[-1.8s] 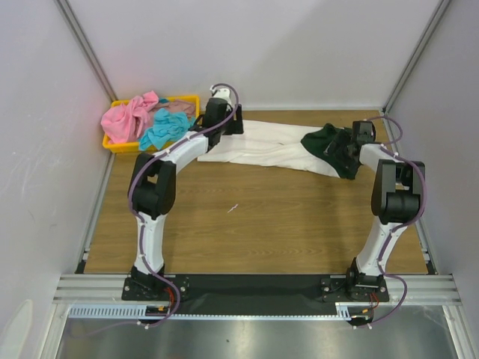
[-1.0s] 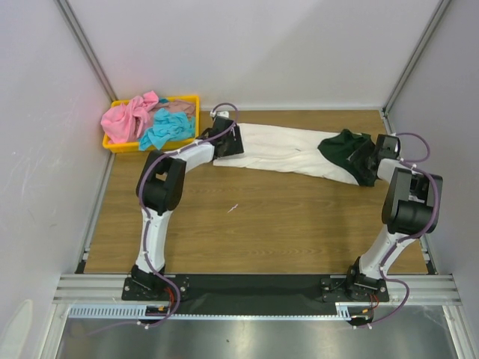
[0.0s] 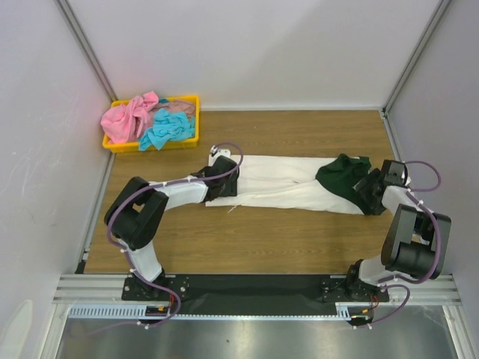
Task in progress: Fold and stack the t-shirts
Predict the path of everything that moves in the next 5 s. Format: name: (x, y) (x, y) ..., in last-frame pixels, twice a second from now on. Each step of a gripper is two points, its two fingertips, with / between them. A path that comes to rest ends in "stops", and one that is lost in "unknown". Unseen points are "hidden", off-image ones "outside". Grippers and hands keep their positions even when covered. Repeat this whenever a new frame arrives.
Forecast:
white and dark green t-shirt: (296, 184) (293, 188) (292, 187) (291, 185) (292, 183) (286, 188) (280, 189) stops
robot's left gripper: (216, 191)/(232, 192) (214, 192)/(233, 196) (232, 178)/(251, 185) (232, 185)/(250, 192) (244, 196)/(259, 203) (272, 224)/(285, 233) (285, 238)/(298, 246) (271, 214)/(289, 221) (261, 221)/(279, 224) (256, 231)/(273, 232) (250, 238)/(266, 240)
robot's right gripper: (356, 191)/(370, 206) (358, 173)/(374, 187) (347, 188)/(359, 201) (345, 183)/(357, 195) (339, 152)/(350, 162) (309, 128)/(320, 136) (278, 123)/(290, 129) (276, 116)/(290, 121) (273, 131)/(286, 135) (263, 136)/(275, 140) (264, 134)/(277, 138)

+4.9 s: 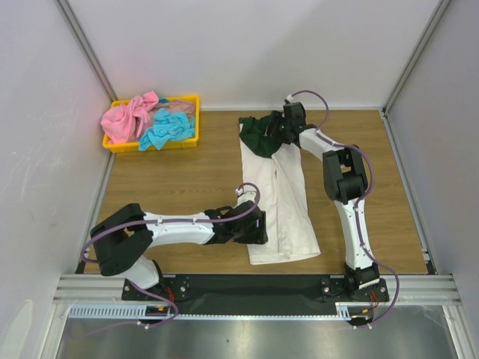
robot's left gripper: (250, 238)/(267, 239) (243, 218)/(263, 223) (235, 232)/(252, 232) (241, 240)/(256, 238) (243, 244)/(256, 243) (247, 243)/(247, 243) (233, 242)/(244, 243) (262, 218)/(272, 219) (270, 235)/(280, 235) (272, 239)/(282, 239) (272, 241)/(282, 241)
robot's right gripper: (264, 134)/(277, 138) (271, 128)/(287, 133) (301, 191)/(318, 198) (309, 227)/(322, 234) (308, 238)/(317, 242) (306, 249)/(307, 250) (303, 246)/(314, 251) (297, 173)/(307, 178) (288, 168)/(296, 172) (291, 174)/(291, 174) (291, 176)/(291, 176)

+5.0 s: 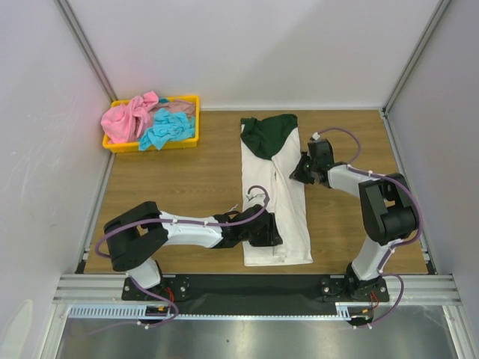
robot's left gripper: (272, 242)/(282, 241) (273, 243)/(283, 243) (274, 243)/(284, 243) (279, 244)/(280, 243) (277, 243)/(277, 243) (274, 247)/(274, 247) (271, 246)/(271, 246) (272, 247)/(272, 247) (268, 249)/(274, 250) (272, 237)/(279, 237) (269, 233)/(279, 234)
robot's right gripper: (291, 177)/(291, 177) (291, 182)/(291, 182) (291, 184)/(291, 184) (291, 183)/(291, 183) (291, 183)/(291, 183) (290, 182)/(290, 182) (288, 182)/(288, 182) (290, 182)/(290, 182) (293, 184)/(293, 184) (295, 184)/(295, 184) (295, 191)/(295, 191)

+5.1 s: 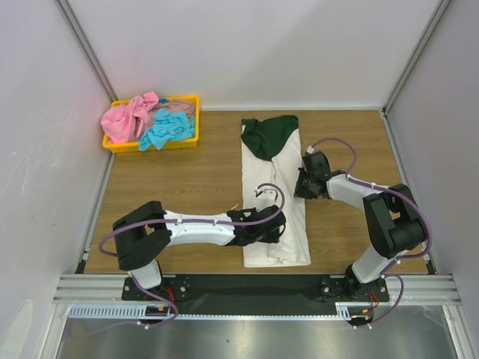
robot's left gripper: (269, 233)/(278, 234) (269, 233)/(272, 233) (265, 234)/(265, 234) (263, 233)/(263, 233) (259, 236)/(269, 237) (264, 241)/(274, 243) (269, 247)/(269, 247) (273, 248)/(273, 248) (269, 249)/(269, 249) (269, 251)/(269, 251) (259, 218)/(273, 220)
robot's right gripper: (295, 195)/(295, 195) (295, 195)/(295, 195) (294, 194)/(294, 194) (294, 194)/(294, 194) (295, 195)/(295, 195) (294, 191)/(294, 191) (291, 187)/(291, 187) (290, 184)/(290, 184) (286, 178)/(286, 178) (289, 179)/(289, 179) (294, 170)/(294, 170)

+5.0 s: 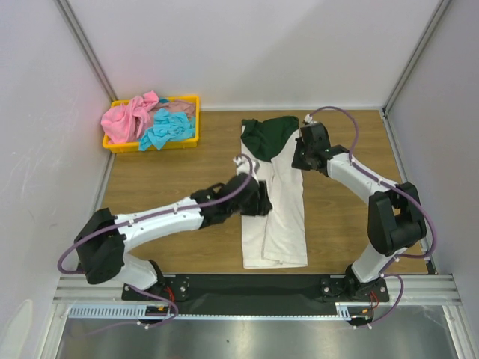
robot's left gripper: (258, 206)/(271, 207) (266, 177)/(278, 178) (269, 180)/(277, 180) (274, 176)/(281, 176) (276, 178)/(281, 178) (272, 176)/(279, 176) (271, 179)/(275, 179) (272, 183)/(276, 183) (274, 184)/(274, 184) (271, 180)/(271, 180) (267, 183)/(268, 183)
robot's right gripper: (294, 164)/(294, 164) (298, 147)/(300, 147) (294, 152)/(294, 152) (294, 151)/(295, 151) (295, 152)/(295, 153) (294, 157)/(294, 157) stops

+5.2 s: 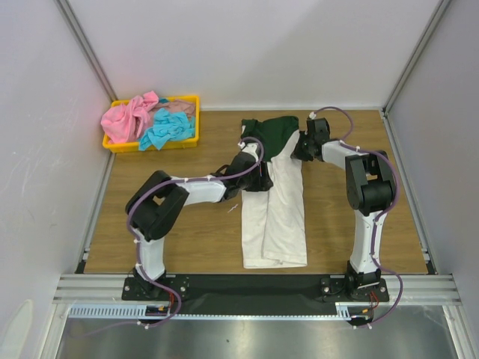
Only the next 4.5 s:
robot's left gripper: (261, 184)/(273, 184) (264, 207)/(276, 210) (266, 222)/(269, 223) (251, 207)/(264, 209) (228, 134)/(243, 130) (240, 126)/(256, 125) (252, 131)/(269, 136) (246, 133)/(262, 138) (245, 138)/(260, 144) (242, 143)/(249, 145)
robot's right gripper: (292, 156)/(292, 156) (290, 149)/(290, 149) (294, 158)/(294, 158) (296, 152)/(297, 152) (288, 133)/(291, 134) (278, 133)/(281, 134) (287, 130)/(289, 131) (284, 138)/(285, 138) stops

